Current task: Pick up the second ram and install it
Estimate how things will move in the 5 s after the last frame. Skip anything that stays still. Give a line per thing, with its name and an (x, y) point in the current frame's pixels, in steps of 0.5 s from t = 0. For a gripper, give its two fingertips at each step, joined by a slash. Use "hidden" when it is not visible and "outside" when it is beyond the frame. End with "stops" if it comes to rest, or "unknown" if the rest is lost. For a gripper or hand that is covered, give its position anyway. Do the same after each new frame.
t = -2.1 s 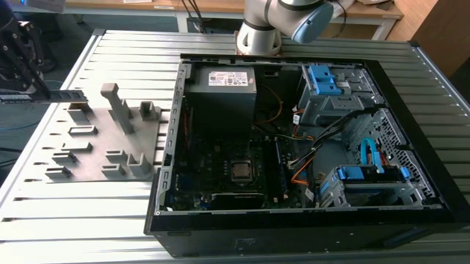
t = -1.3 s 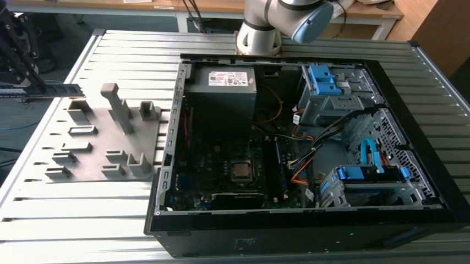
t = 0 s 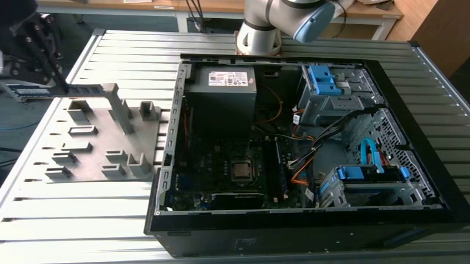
blue RAM stick: (57, 91) (72, 91) (87, 91) (99, 91) (113, 92) (123, 92) (133, 92) (142, 92) (156, 92) (169, 92) (183, 92)
gripper: (60, 90)/(60, 92) (75, 90)/(74, 92) (90, 90)/(89, 92) (104, 91)/(103, 92) (116, 91)/(116, 93) (128, 91)/(127, 93) (138, 91)/(138, 93) (148, 91)/(148, 93) (159, 92)/(159, 93) (171, 92)/(171, 93) (185, 92)/(184, 94)

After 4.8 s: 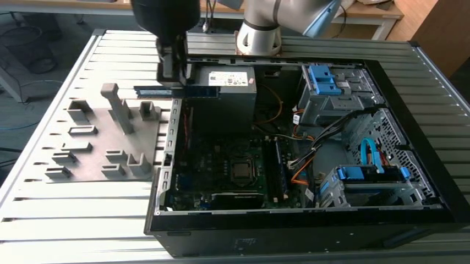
blue RAM stick: (177, 92) (191, 92) (203, 92) (214, 92) (225, 93) (234, 93) (243, 93) (252, 93) (256, 93) (257, 93) (261, 94)
gripper: (179, 92)/(179, 94) (193, 92)/(193, 94) (206, 92)/(205, 94) (217, 93)/(217, 94) (227, 93)/(227, 95) (236, 93)/(236, 95) (244, 93)/(245, 95) (254, 93)/(254, 95) (259, 93)/(259, 95) stops

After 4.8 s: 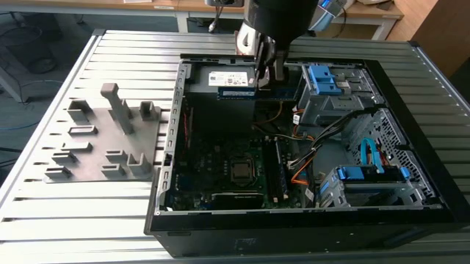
blue RAM stick: (258, 93) (266, 95) (270, 99) (272, 103) (275, 105) (278, 107) (281, 108) (285, 109) (288, 110) (291, 111) (294, 112)
gripper: (259, 93)/(260, 95) (268, 95)/(268, 97) (272, 99)/(272, 100) (274, 103)/(274, 104) (277, 105)/(277, 107) (280, 107)/(281, 109) (284, 108)/(284, 110) (286, 109)/(287, 111) (290, 110)/(291, 112) (294, 111)/(294, 113) (297, 112)/(297, 113)

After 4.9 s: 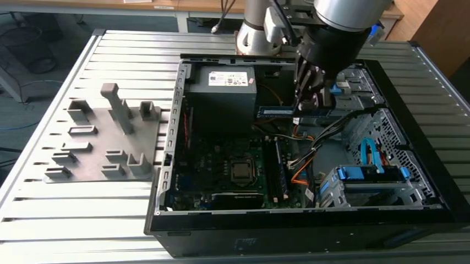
blue RAM stick: (294, 112) (297, 113) (301, 114) (305, 114) (308, 115) (310, 117) (312, 119) (303, 123) (294, 129) (286, 135) (282, 139)
gripper: (296, 112)/(297, 113) (300, 112)/(300, 114) (304, 113)/(304, 115) (307, 114)/(308, 116) (311, 115)/(311, 116) (314, 115)/(315, 117) (314, 118)/(314, 120) (307, 123)/(307, 124) (297, 128)/(297, 129) (289, 133)/(289, 135) (283, 137)/(283, 139)

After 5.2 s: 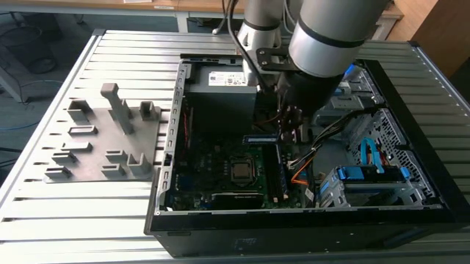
blue RAM stick: (280, 140) (276, 146) (274, 150) stops
gripper: (281, 139)/(281, 141) (276, 144)/(276, 146) (275, 151)/(275, 153) stops

